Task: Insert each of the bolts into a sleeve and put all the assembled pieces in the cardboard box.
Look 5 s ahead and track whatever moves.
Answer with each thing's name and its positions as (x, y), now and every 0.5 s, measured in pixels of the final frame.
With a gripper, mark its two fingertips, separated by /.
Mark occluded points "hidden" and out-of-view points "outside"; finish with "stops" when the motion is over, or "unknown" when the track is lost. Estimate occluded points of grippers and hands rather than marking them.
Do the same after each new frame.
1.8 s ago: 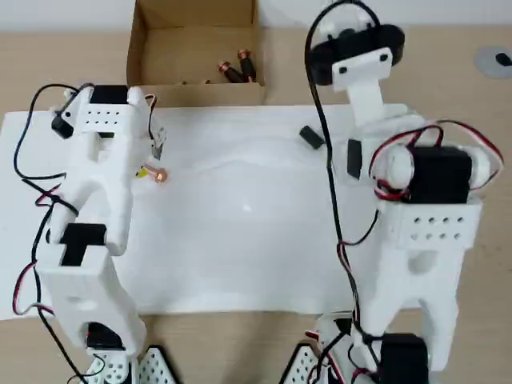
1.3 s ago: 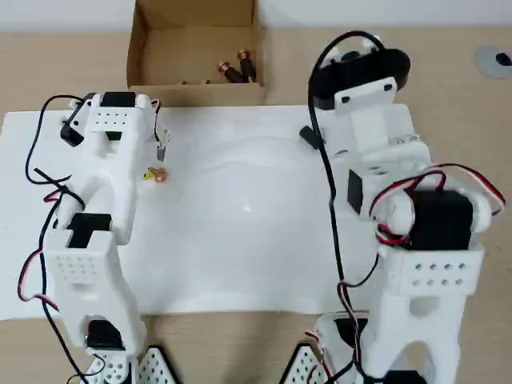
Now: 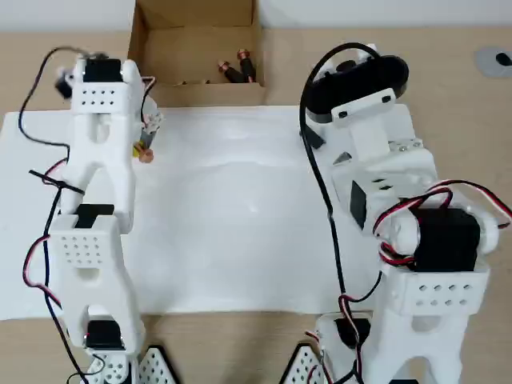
copper bolt: (137, 146) (149, 147) (152, 184) (152, 224) (157, 238) (159, 242) (161, 228) (164, 214) (164, 209) (160, 213) (154, 221)
left gripper: (135, 154)/(143, 146) (148, 144)/(158, 149) (145, 180)/(150, 188) (140, 221)/(140, 231) (145, 235)/(146, 246) (145, 240)/(148, 249) (136, 230)/(148, 227) (127, 220)/(147, 205) (122, 213)/(147, 194) (120, 209)/(148, 193) (121, 208)/(153, 195)
right gripper: (342, 158)/(355, 153) (342, 158)/(355, 153) (342, 158)/(355, 153) (342, 158)/(355, 153) (342, 158)/(355, 153) (342, 158)/(355, 153) (342, 158)/(355, 153) (342, 158)/(355, 153) (341, 163)/(354, 158) (339, 168)/(353, 163) (338, 169)/(353, 164)

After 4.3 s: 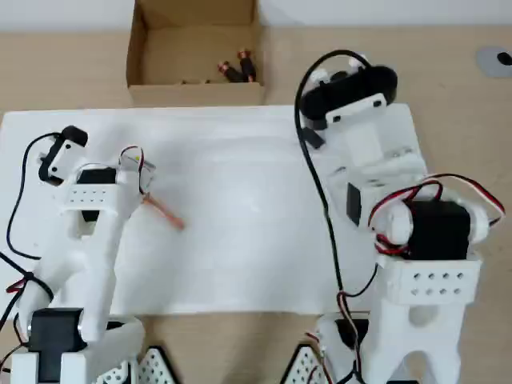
copper bolt: (162, 210) (157, 218) (152, 224) (152, 224) (152, 224) (150, 224) (142, 226) (134, 203) (126, 179) (109, 184) (95, 195)
left gripper: (120, 210)/(146, 193) (120, 209)/(151, 194) (121, 210)/(156, 198) (125, 219)/(159, 208) (131, 219)/(161, 210) (143, 218)/(158, 213) (136, 218)/(148, 215) (127, 191)/(140, 189) (119, 165)/(131, 164) (101, 176)/(115, 173) (85, 194)/(101, 188)
right gripper: (339, 168)/(354, 162) (338, 169)/(353, 163) (338, 170)/(353, 164) (338, 170)/(353, 164) (338, 170)/(353, 164) (338, 170)/(353, 164) (338, 170)/(353, 164) (333, 167)/(350, 159) (328, 165)/(348, 154) (319, 154)/(339, 139) (310, 145)/(330, 126)

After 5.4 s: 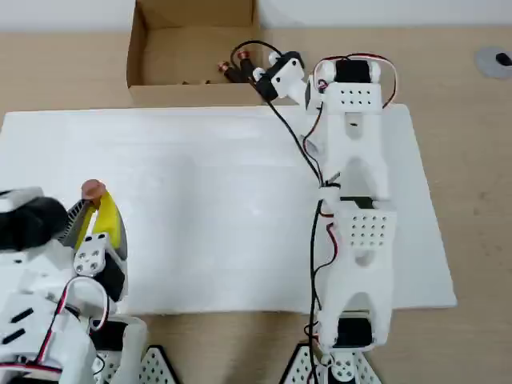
copper bolt: (97, 199) (99, 204) (99, 204) (99, 204) (99, 204) (96, 201) (92, 197) (90, 194) (90, 191) (133, 187) (153, 183)
black sleeve: hidden hidden hidden hidden hidden hidden hidden (254, 188) (218, 194) (193, 211) (179, 223)
left gripper: (88, 199)/(104, 192) (90, 204)/(106, 197) (90, 204)/(106, 197) (90, 204)/(106, 197) (90, 204)/(106, 197) (84, 199)/(101, 193) (78, 194)/(96, 188) (72, 188)/(91, 183) (64, 182)/(84, 175) (109, 176)/(129, 171) (130, 174)/(152, 170)
right gripper: (310, 147)/(327, 130) (309, 146)/(323, 130) (310, 144)/(319, 133) (309, 139)/(318, 128) (315, 123)/(326, 114) (294, 149)/(307, 140) (273, 176)/(287, 165) (248, 198)/(264, 186) (211, 206)/(229, 190) (185, 223)/(202, 205) (171, 235)/(187, 216)

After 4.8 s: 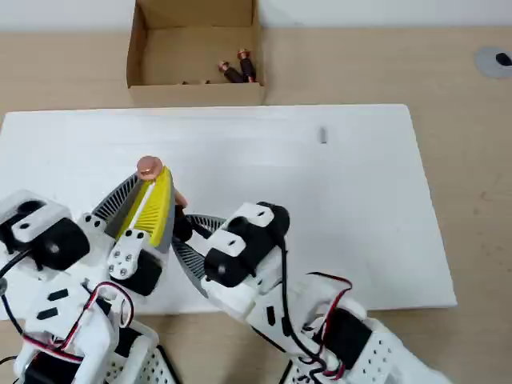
copper bolt: (165, 184) (136, 182) (145, 182) (153, 188) (160, 197) (161, 197) (162, 192) (164, 182) (168, 182) (177, 193) (195, 188)
black sleeve: (180, 223) (178, 223) (178, 223) (179, 217) (181, 209) (180, 206) (180, 205) (181, 205) (182, 206) (185, 204) (196, 192)
left gripper: (143, 173)/(164, 169) (110, 177)/(134, 171) (119, 172)/(143, 167) (128, 175)/(151, 171) (137, 183)/(160, 181) (137, 183)/(161, 181) (140, 177)/(163, 176) (144, 167)/(166, 167) (150, 167)/(171, 166) (151, 178)/(176, 177) (130, 183)/(172, 186)
right gripper: (171, 235)/(187, 216) (170, 235)/(186, 216) (171, 234)/(187, 215) (172, 229)/(187, 210) (173, 221)/(188, 201) (172, 219)/(187, 197) (172, 218)/(188, 196) (173, 218)/(188, 197) (174, 218)/(189, 196) (176, 216)/(191, 193) (186, 199)/(203, 179)

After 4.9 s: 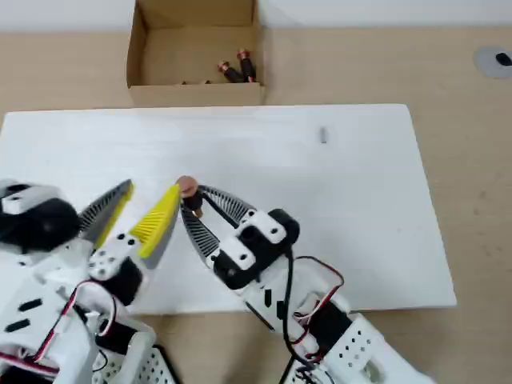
copper bolt: (191, 196) (210, 157) (221, 134) hidden hidden hidden hidden hidden hidden (222, 74) (222, 74)
black sleeve: (193, 199) (211, 161) (222, 138) hidden hidden hidden hidden hidden hidden (221, 73) (221, 73)
left gripper: (130, 182)/(178, 185) (128, 191)/(149, 193) (127, 204)/(133, 205) (128, 224)/(135, 225) (108, 224)/(115, 226) (109, 226)/(117, 227) (111, 228)/(118, 229) (112, 230)/(120, 231) stops
right gripper: (182, 207)/(199, 186) (200, 167)/(218, 149) (209, 109)/(227, 95) (207, 24)/(224, 16) (204, 34)/(219, 28) (207, 45)/(224, 39) (211, 56)/(229, 50) (214, 67)/(234, 61) (222, 69)/(243, 64) (252, 77)/(271, 74) (272, 112)/(289, 109)

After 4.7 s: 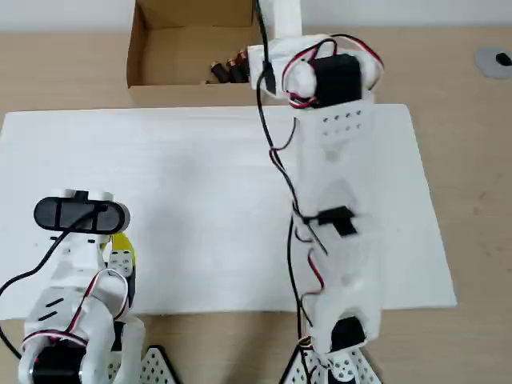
left gripper: (113, 232)/(121, 233) (109, 236)/(117, 236) (105, 239)/(113, 240) (104, 244)/(112, 244) stops
right gripper: (268, 80)/(286, 78) (275, 133)/(291, 130) (283, 186)/(296, 182) (285, 227)/(296, 223) (282, 241)/(292, 238) stops

